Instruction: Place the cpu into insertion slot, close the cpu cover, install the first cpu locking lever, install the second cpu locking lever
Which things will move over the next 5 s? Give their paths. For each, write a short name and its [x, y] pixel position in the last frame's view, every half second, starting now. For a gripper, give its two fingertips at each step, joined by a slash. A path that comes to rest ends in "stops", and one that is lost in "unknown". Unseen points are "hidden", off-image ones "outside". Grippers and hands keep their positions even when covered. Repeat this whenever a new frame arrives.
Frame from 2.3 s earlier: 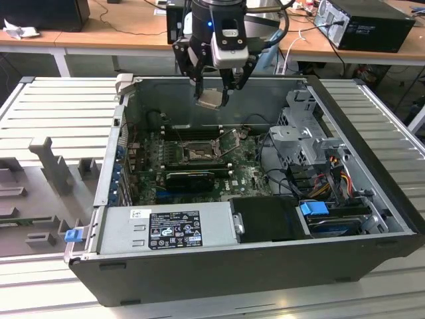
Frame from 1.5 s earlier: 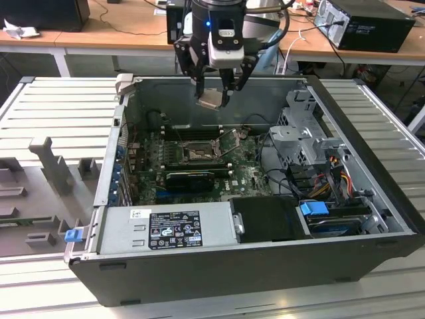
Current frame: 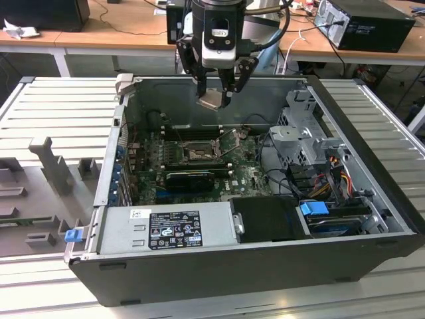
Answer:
gripper: [224, 107]/[204, 98] [224, 107]/[204, 98] [224, 107]/[205, 98] [224, 108]/[206, 98] [224, 109]/[207, 98] [224, 110]/[208, 98] [224, 111]/[209, 99] [224, 112]/[209, 100] [223, 113]/[210, 101] stops

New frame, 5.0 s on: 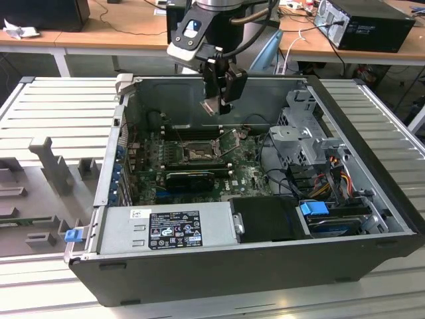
gripper: [223, 115]/[212, 101] [222, 115]/[213, 102] [222, 116]/[213, 102] [222, 116]/[214, 102] [222, 117]/[214, 103] [221, 117]/[214, 103] [220, 118]/[215, 104] [219, 119]/[214, 105] [218, 121]/[214, 106] stops

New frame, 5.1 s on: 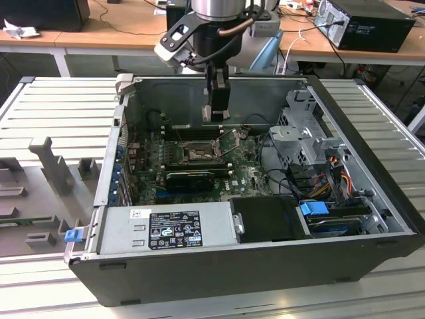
square silver CPU chip: [216, 113] [215, 114] [215, 116] [214, 118] [214, 121] [213, 124] [213, 128] [212, 131] [210, 134] [209, 137] [208, 140]
gripper: [217, 123]/[214, 108] [216, 125]/[214, 110] [216, 126]/[214, 112] [215, 128]/[214, 113] [214, 129]/[214, 114] [214, 132]/[214, 117] [214, 137]/[213, 122] [214, 141]/[211, 127] [212, 145]/[210, 130] [211, 148]/[207, 133] [211, 150]/[205, 136]

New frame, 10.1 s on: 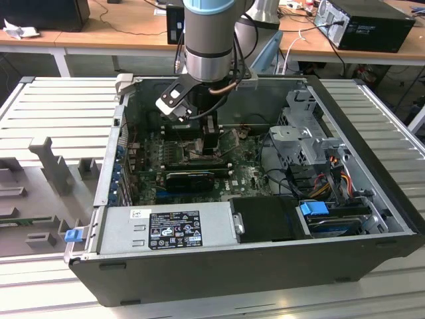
gripper: [207, 155]/[204, 141] [206, 155]/[204, 141] [204, 156]/[203, 142] [201, 155]/[200, 142] [200, 157]/[198, 143] [199, 159]/[197, 146] stops

